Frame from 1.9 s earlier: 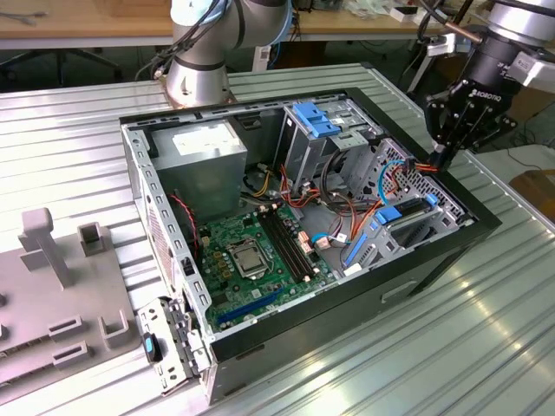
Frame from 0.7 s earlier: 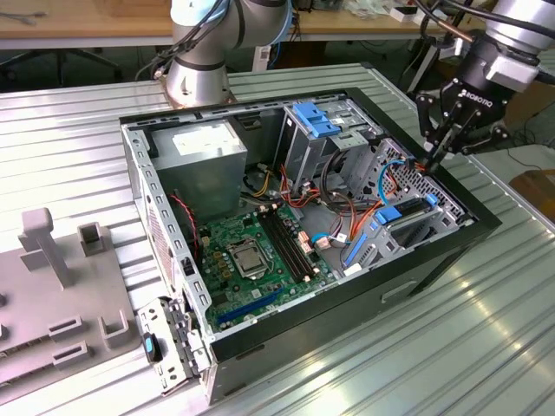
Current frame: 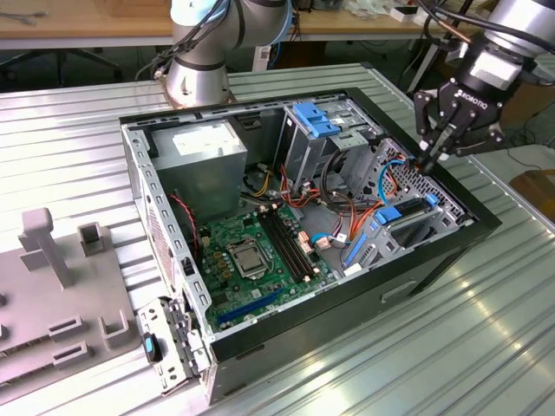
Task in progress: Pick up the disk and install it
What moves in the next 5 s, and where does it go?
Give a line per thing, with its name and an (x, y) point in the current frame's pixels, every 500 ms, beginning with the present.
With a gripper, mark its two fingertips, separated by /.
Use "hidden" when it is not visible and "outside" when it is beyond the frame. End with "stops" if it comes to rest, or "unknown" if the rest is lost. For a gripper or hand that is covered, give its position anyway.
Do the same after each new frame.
black SATA power connector: (421, 169) (418, 168) (417, 168) (418, 169) (419, 171) (420, 172) (421, 174) (420, 179) (419, 183) (419, 186) (419, 189)
gripper: (423, 163)/(427, 165) (420, 162)/(425, 165) (419, 162)/(424, 165) (422, 158)/(426, 161) (422, 157)/(426, 160) (427, 165)/(431, 168) (422, 168)/(426, 172) (420, 171)/(424, 174) (423, 177)/(427, 180) (422, 179)/(426, 183) (424, 182)/(428, 186)

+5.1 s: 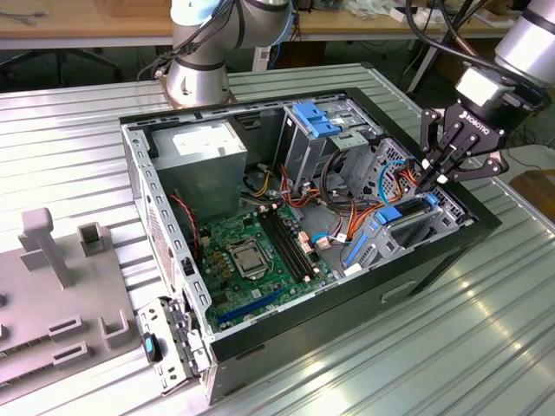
black SATA power connector: (419, 190) (419, 191) (419, 193) (415, 194) (413, 195) (414, 196) (414, 198) stops

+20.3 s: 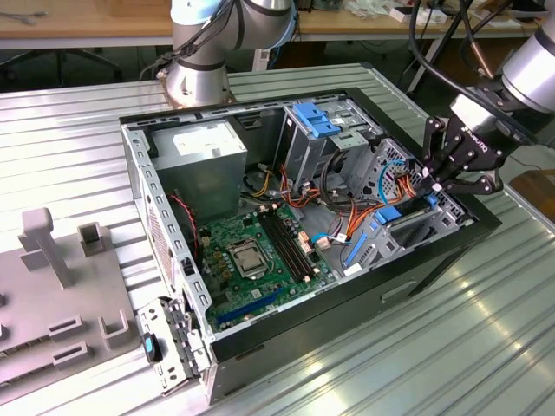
gripper: (421, 188)/(426, 194) (423, 191)/(424, 191) (423, 191)/(423, 191) (423, 191)/(423, 191) (424, 190)/(424, 190) (429, 184)/(429, 184) (432, 182)/(432, 183) (434, 176)/(435, 177) (430, 176)/(430, 177) (427, 168)/(428, 168) (425, 162)/(425, 162)

